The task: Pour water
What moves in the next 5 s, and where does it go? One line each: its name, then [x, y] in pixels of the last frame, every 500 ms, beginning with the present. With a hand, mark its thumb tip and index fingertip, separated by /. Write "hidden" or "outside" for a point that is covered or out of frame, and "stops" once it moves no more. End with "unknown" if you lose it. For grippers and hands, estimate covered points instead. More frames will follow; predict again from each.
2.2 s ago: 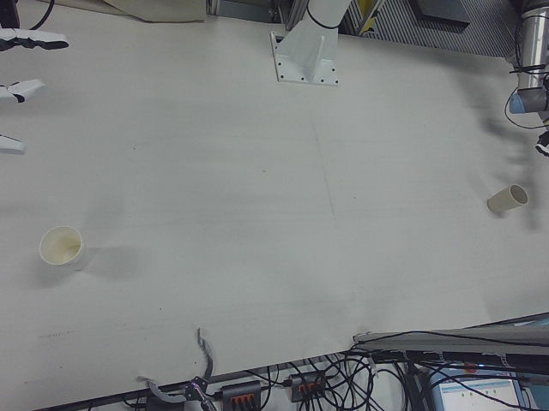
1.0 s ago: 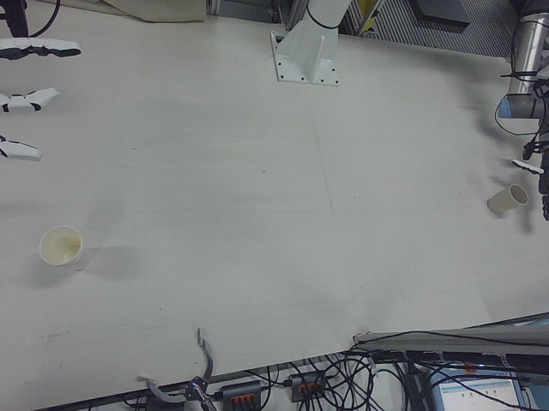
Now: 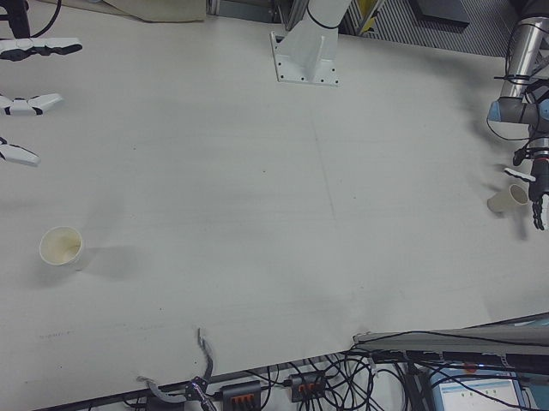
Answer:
white paper cup: [64, 248] [64, 248] [64, 248] [64, 248] [64, 248] [64, 248] [64, 248] [64, 248] [64, 248] [72, 248] [85, 248]
left robot hand: [81, 45]/[63, 98] [78, 47]/[60, 103] [68, 59]/[50, 112] [57, 74]/[39, 122] [47, 86]/[29, 131] outside outside outside [71, 212]/[57, 271] [86, 219]/[74, 269] [110, 231]/[100, 265]
right robot hand: [504, 170]/[541, 229] [495, 171]/[531, 231] [493, 177]/[521, 224] [493, 184]/[511, 216] [493, 190]/[503, 209] [495, 188]/[505, 207] [497, 186]/[508, 206] [499, 186]/[510, 206] stops

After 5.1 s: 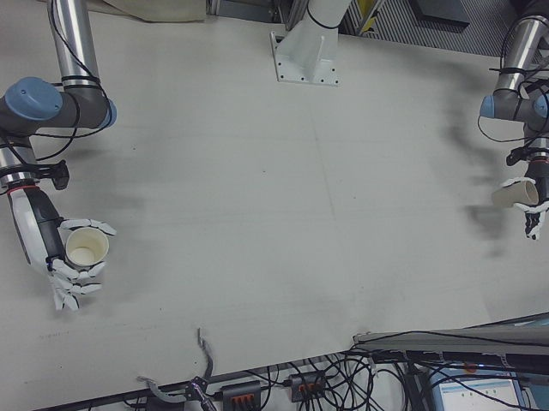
white paper cup: [88, 248] [117, 221] [146, 194] [201, 165] [322, 129] [346, 127] [362, 127] [334, 131] [218, 127] [124, 142] [60, 175]
beige paper cup: [515, 193] [506, 186] [498, 178] [473, 167] [403, 149] [397, 147] [396, 147] [406, 148] [450, 160] [488, 172] [511, 178]
left robot hand: [115, 233]/[105, 264] [137, 200]/[138, 231] [160, 167]/[172, 199] [212, 129]/[238, 162] [340, 78]/[385, 116] [367, 84]/[405, 119] [386, 95]/[415, 127] [354, 103]/[380, 131] [231, 98]/[254, 128] [138, 119]/[149, 151] [76, 160]/[75, 190]
right robot hand: [501, 184]/[514, 204] [492, 175]/[504, 195] [483, 166]/[494, 187] [459, 155]/[466, 175] [397, 137]/[389, 154] [392, 135]/[382, 152] [392, 135]/[381, 152] [396, 135]/[392, 153] [435, 148]/[441, 166] [474, 162]/[482, 179] [496, 170]/[506, 186]

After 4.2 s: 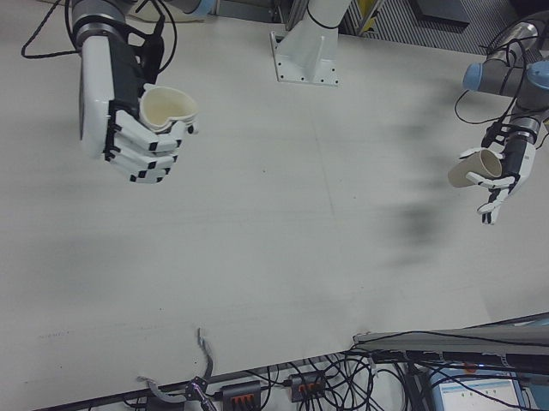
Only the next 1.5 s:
white paper cup: [165, 121] [100, 154] [35, 188] [2, 207]
beige paper cup: [474, 168] [497, 174] [519, 180] [530, 185]
left robot hand: [176, 94]/[195, 127] [115, 135]/[121, 166] [53, 175]/[47, 205] [20, 198]/[6, 227]
right robot hand: [460, 157]/[467, 175] [482, 165]/[491, 182] [504, 173]/[515, 188] [514, 179]/[526, 193]

